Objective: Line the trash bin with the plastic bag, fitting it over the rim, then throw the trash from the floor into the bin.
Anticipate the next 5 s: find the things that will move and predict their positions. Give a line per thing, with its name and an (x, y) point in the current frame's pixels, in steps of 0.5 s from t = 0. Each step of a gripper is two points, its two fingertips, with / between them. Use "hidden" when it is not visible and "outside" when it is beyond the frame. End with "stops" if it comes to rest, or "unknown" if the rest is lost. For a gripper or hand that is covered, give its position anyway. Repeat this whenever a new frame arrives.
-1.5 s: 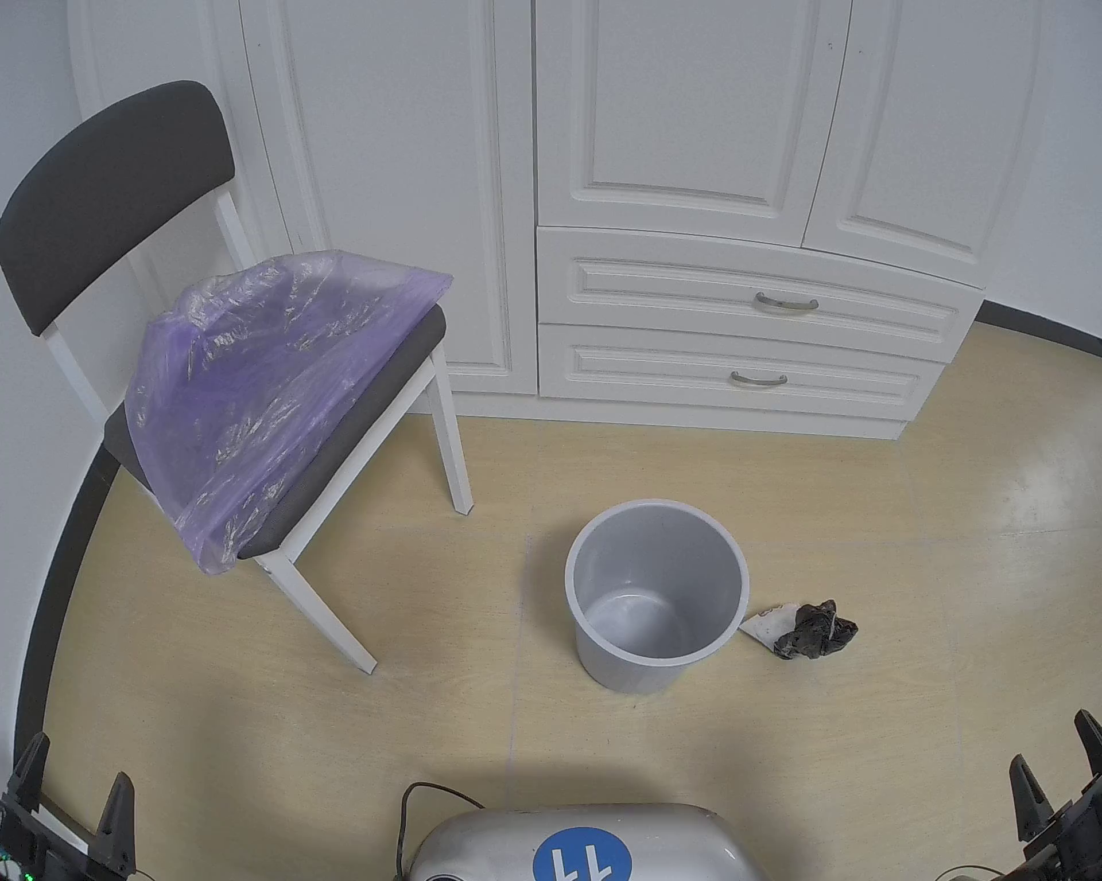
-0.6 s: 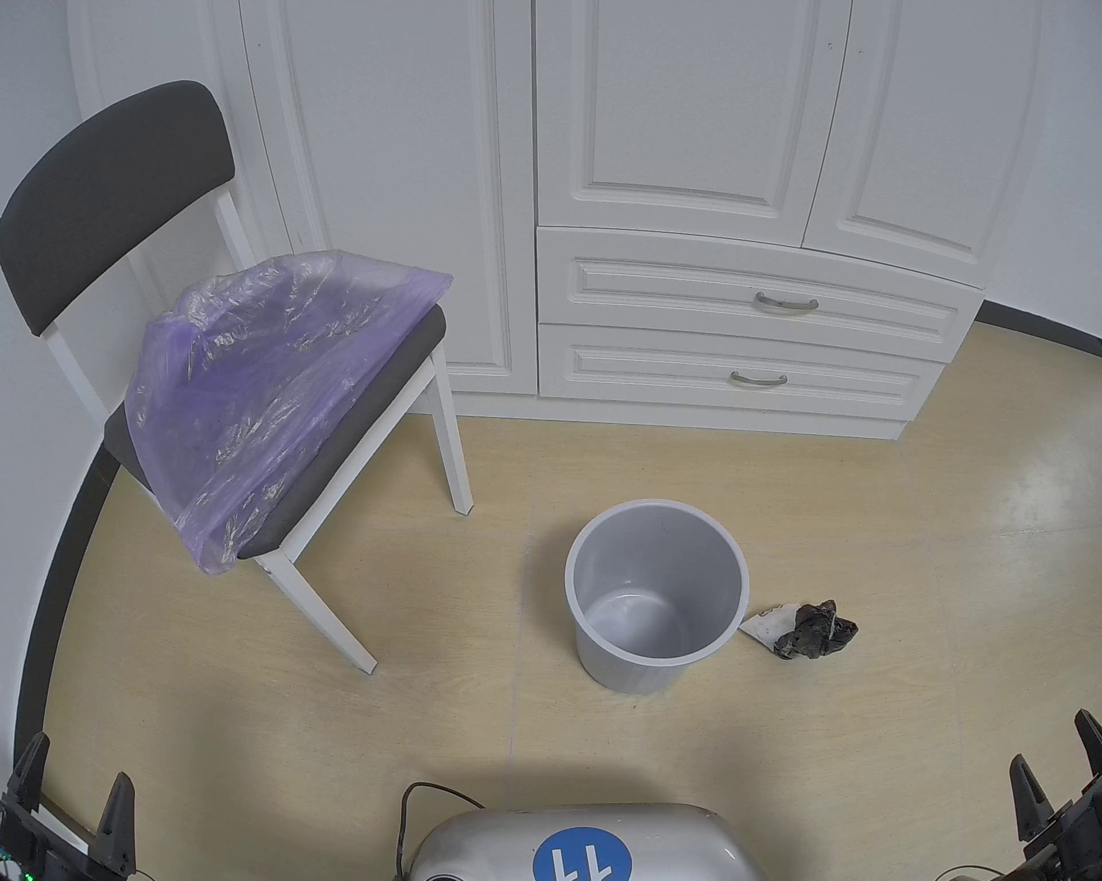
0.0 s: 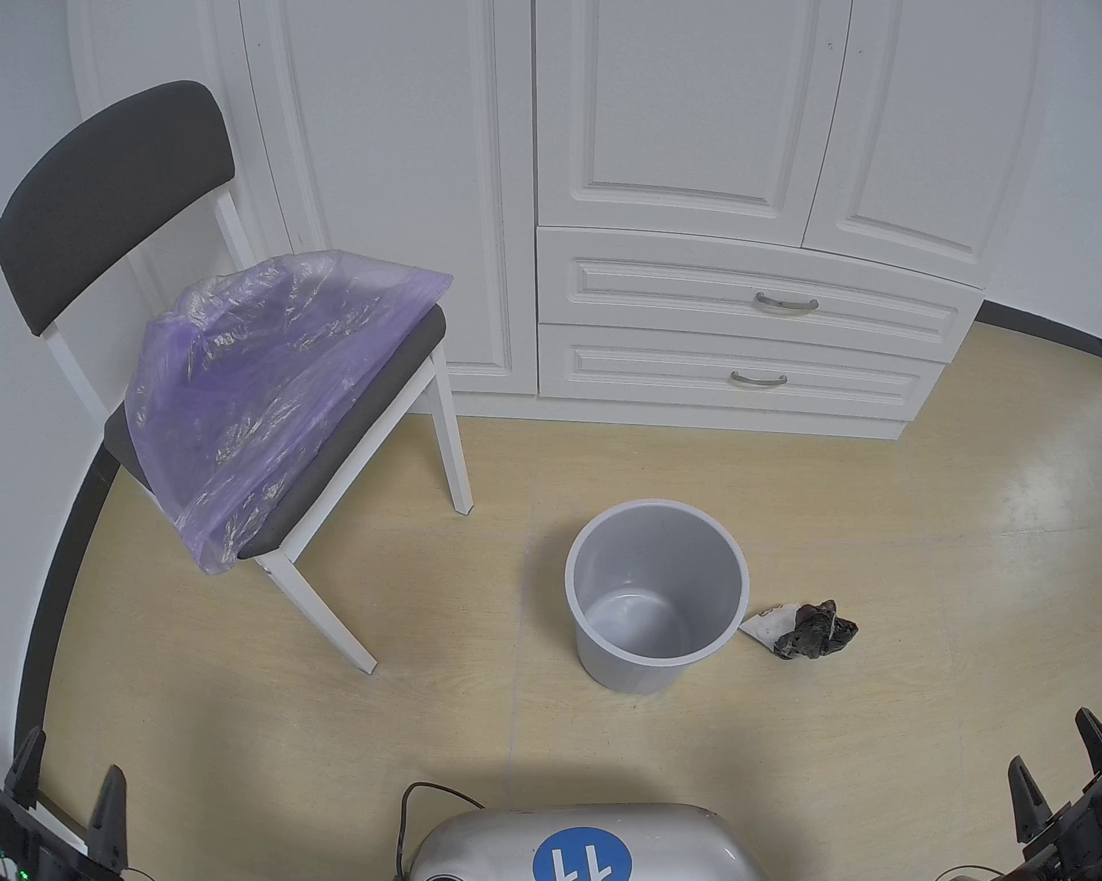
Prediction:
purple plastic bag: (267, 382) (267, 382) (267, 382) (267, 382) (267, 382) (267, 382) (267, 382) (267, 377) (275, 371) (295, 364) (295, 352)
robot's left gripper: (42, 733)/(117, 769) outside/(43, 695) (33, 542)/(121, 593) (135, 470)/(219, 530) (152, 492)/(228, 552) (140, 478)/(214, 534) (139, 474)/(212, 529) (162, 488)/(189, 509) (188, 468)/(192, 471) (194, 414)/(197, 420) (178, 260)/(179, 266)
robot's right gripper: (1016, 760)/(1078, 714) (1074, 700)/outside (1062, 561)/outside (1022, 517)/(1072, 494) (1007, 529)/(1059, 506) (1006, 528)/(1058, 506) (1007, 528)/(1059, 506) (1009, 527)/(1060, 505) (1010, 529)/(1062, 506) (1002, 543)/(1055, 517) (995, 557)/(1049, 525)

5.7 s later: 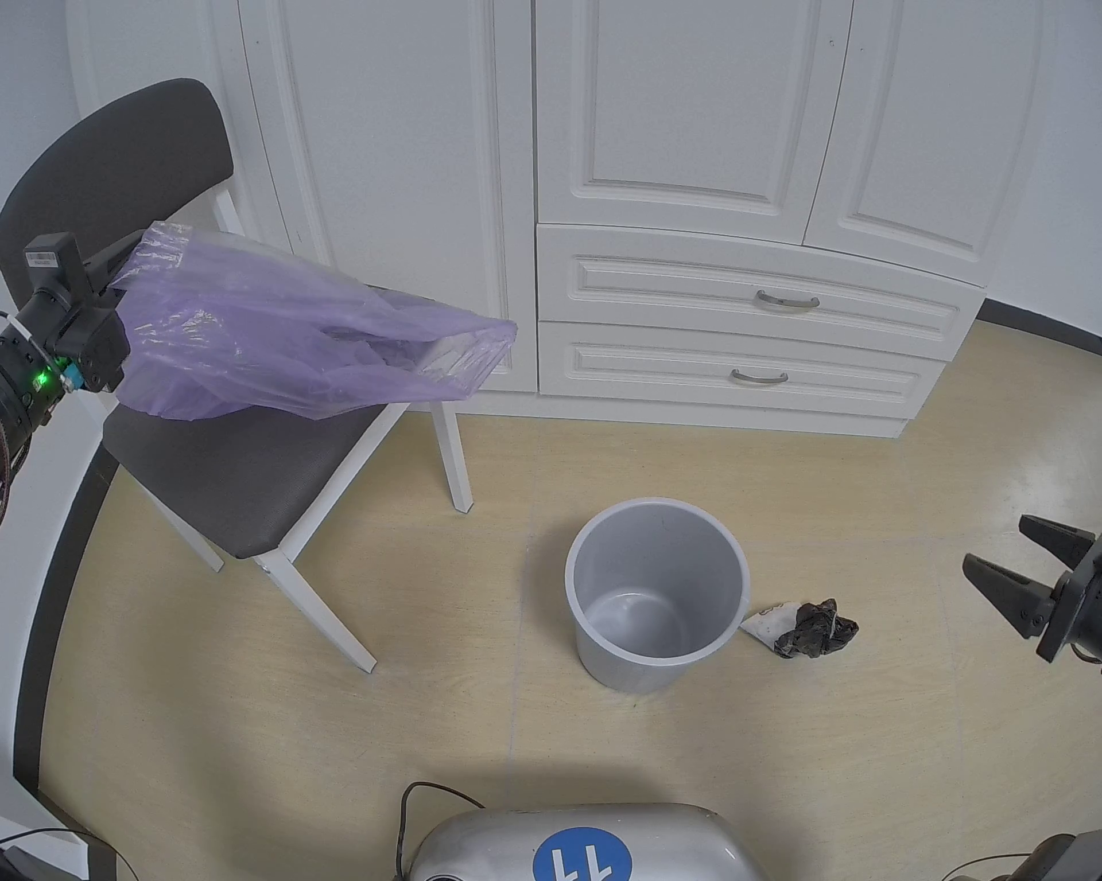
purple plastic bag: (288, 334) (320, 335) (396, 349) (460, 356) (463, 365) (460, 382) (449, 401) (442, 396) (447, 386) (463, 382) (468, 382)
robot's left gripper: (145, 234)/(147, 241) (224, 196)/(228, 203) (303, 153)/(309, 159) (311, 158)/(318, 165) (313, 168)/(319, 175) (311, 170)/(318, 177) (313, 168)/(320, 175) (322, 150)/(329, 157) (326, 139)/(334, 146) (324, 139)/(332, 145) (329, 147)/(337, 154)
robot's right gripper: (970, 561)/(1022, 523) (822, 529)/(894, 519) (695, 530)/(774, 538) (711, 510)/(784, 528) (774, 492)/(836, 514) (775, 499)/(834, 522) (733, 641)/(794, 625) (687, 607)/(751, 611) (667, 563)/(728, 581) (687, 514)/(739, 543) (707, 501)/(757, 533)

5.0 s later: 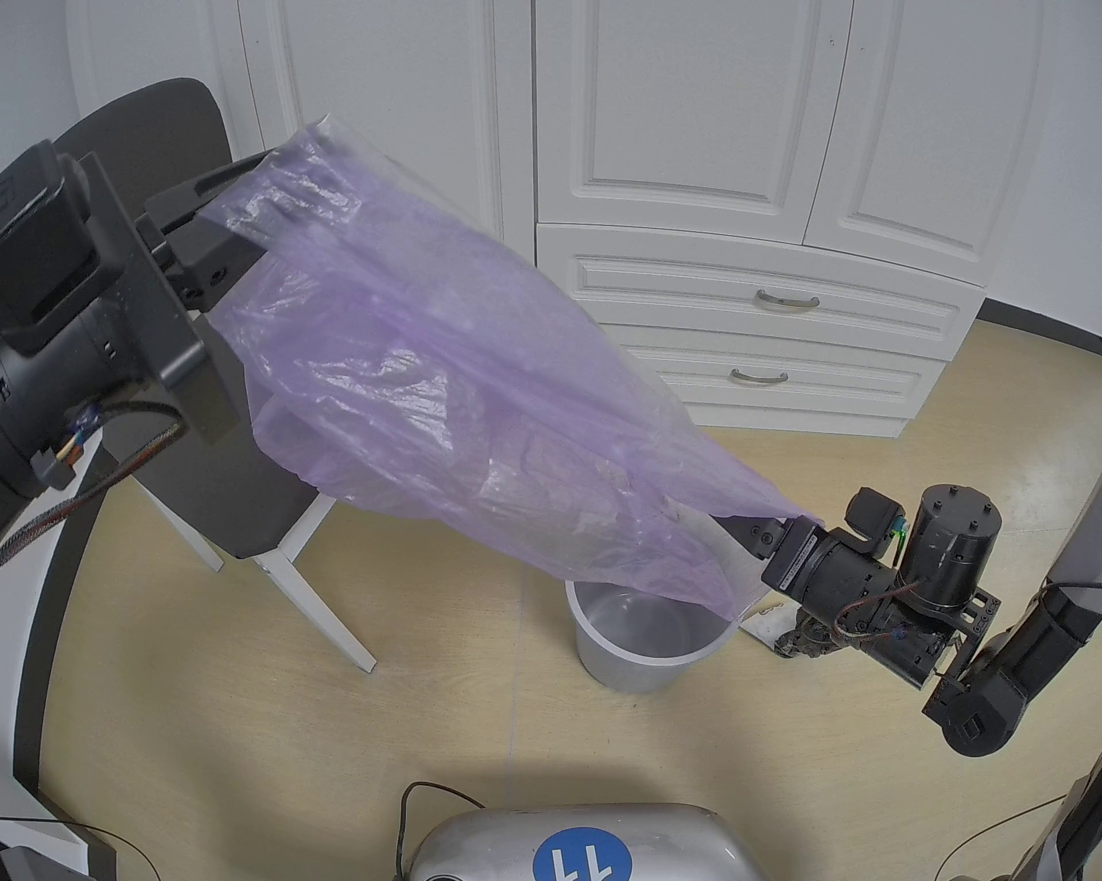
purple plastic bag: (468, 382) (502, 424) (563, 508) (596, 551) (590, 553) (614, 565) (670, 572) (705, 585) (704, 594) (699, 591) (694, 588)
robot's left gripper: (329, 147)/(337, 154) (342, 205)/(349, 212) (369, 404)/(375, 407) (375, 544)/(379, 546) (371, 536)/(376, 536) (372, 528)/(376, 529) (473, 547)/(478, 548) (611, 522)/(617, 523) (640, 526)/(645, 527) (623, 520)/(628, 520) (639, 519)/(643, 518)
robot's right gripper: (707, 501)/(757, 533) (746, 515)/(748, 517) (794, 513)/(797, 514) (837, 468)/(840, 470) (841, 462)/(844, 464) (850, 487)/(853, 488) (865, 512)/(869, 512) (821, 553)/(825, 552) (746, 518)/(750, 517) (735, 544)/(739, 544) (747, 581)/(751, 581)

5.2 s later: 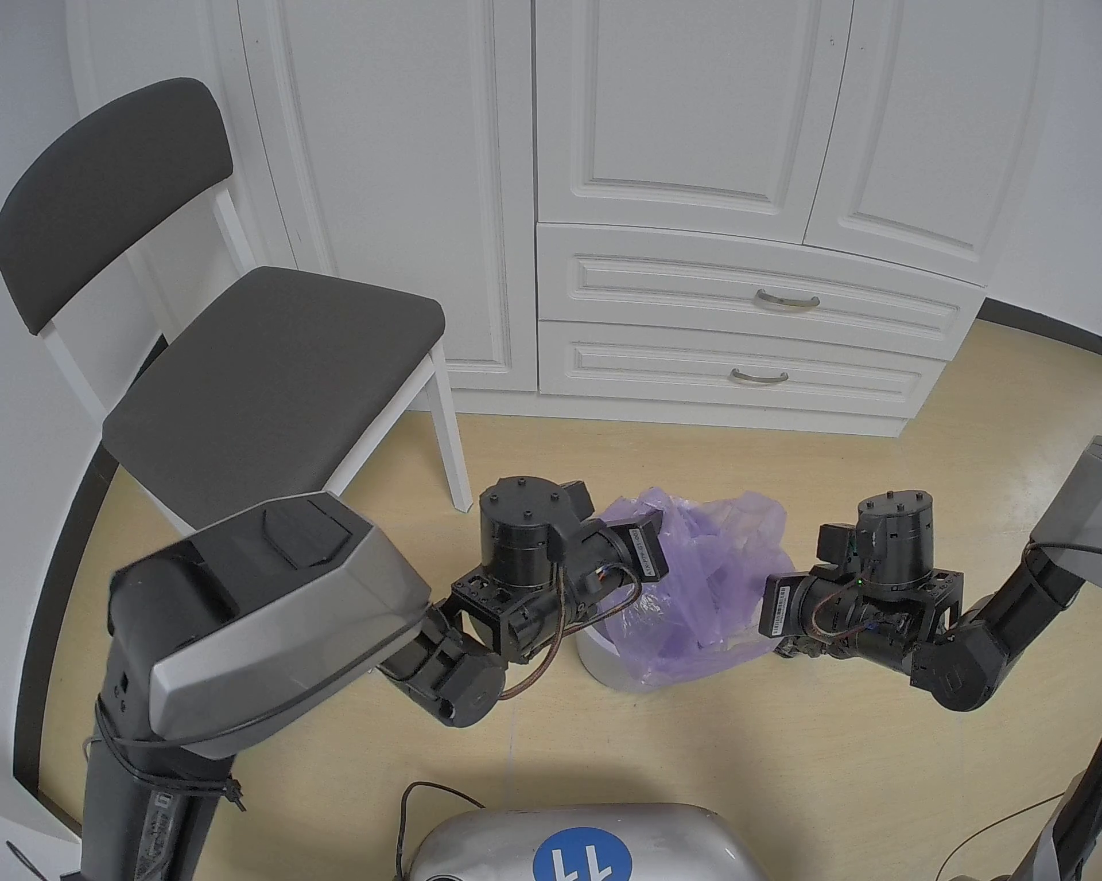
purple plastic bag: (692, 587) (681, 584) (670, 581) (653, 582) (635, 587) (651, 588) (663, 586) (668, 584) (667, 594) (662, 591) (660, 613)
robot's left gripper: (658, 513)/(663, 512) (670, 500)/(674, 499) (626, 503)/(629, 502) (566, 517)/(570, 515) (572, 496)/(575, 495) (592, 504)/(595, 502) (615, 510)/(619, 509) (591, 514)/(595, 514) (517, 545)/(521, 546) (495, 561)/(499, 562) (508, 598)/(511, 599)
robot's right gripper: (756, 582)/(759, 581) (766, 577)/(769, 577) (740, 536)/(743, 537) (660, 527)/(663, 528) (651, 555)/(653, 557) (670, 554)/(673, 555) (714, 520)/(717, 521) (772, 529)/(775, 529) (831, 564)/(834, 563) (839, 594)/(842, 593) (821, 637)/(824, 635)

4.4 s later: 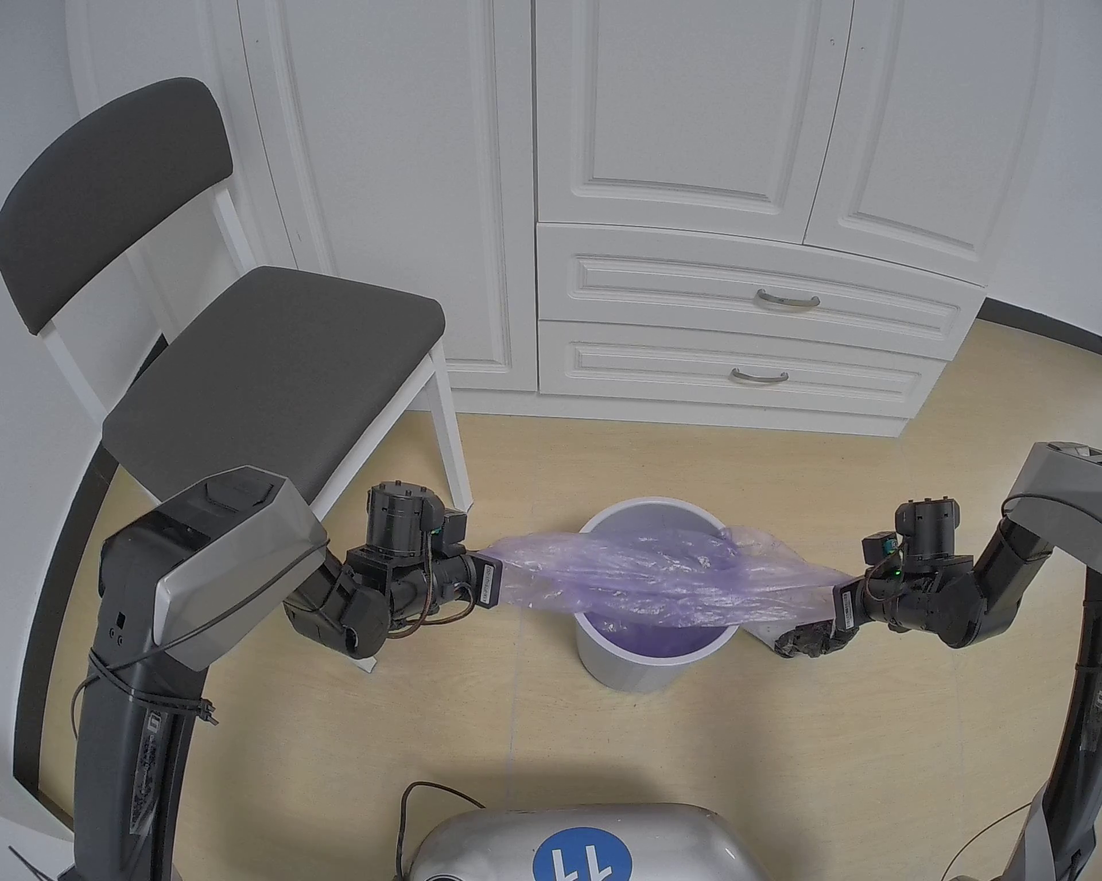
purple plastic bag: (663, 587) (660, 609) (658, 610) (660, 613) (664, 615) (664, 612) (661, 610) (659, 609) (661, 600) (666, 580) (665, 569)
robot's left gripper: (493, 554)/(497, 555) (505, 596)/(509, 598) (508, 584)/(512, 585) (514, 582)/(518, 584) (520, 577)/(523, 578) (519, 564)/(523, 565) (487, 548)/(553, 565) (484, 550)/(550, 567) (485, 550)/(551, 567) (490, 548)/(556, 565) (497, 528)/(565, 539)
robot's right gripper: (840, 589)/(843, 587) (825, 634)/(828, 632) (811, 626)/(814, 625) (778, 634)/(828, 610) (812, 605)/(852, 586) (760, 576)/(821, 545) (644, 609)/(716, 567) (647, 586)/(718, 557) (684, 544)/(696, 541) (671, 456)/(674, 455) (686, 414)/(690, 414)

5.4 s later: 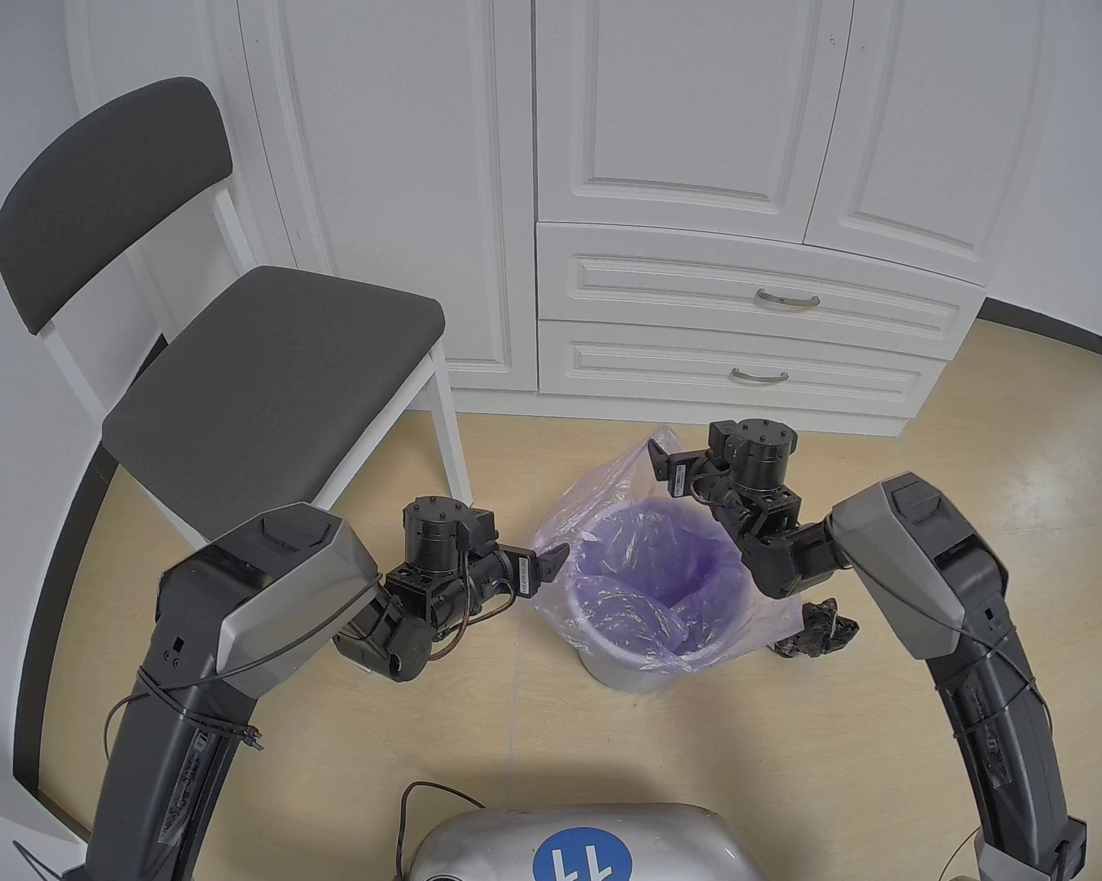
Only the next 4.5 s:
purple plastic bag: (665, 566) (664, 566) (663, 566) (662, 566) (658, 566) (654, 572) (650, 587) stops
robot's left gripper: (496, 533)/(563, 546) (497, 538)/(568, 559) (528, 510)/(599, 543) (519, 489)/(589, 519) (493, 476)/(562, 501) (481, 482)/(547, 506) (480, 516)/(543, 540) (476, 546)/(538, 569) (479, 526)/(548, 547) (471, 546)/(548, 573)
robot's right gripper: (656, 444)/(722, 435) (713, 449)/(786, 438) (741, 525)/(810, 504) (753, 518)/(818, 503) (751, 517)/(813, 512) (749, 521)/(807, 523) (746, 539)/(803, 541) (748, 555)/(805, 557) (781, 534)/(842, 527) (750, 557)/(814, 532)

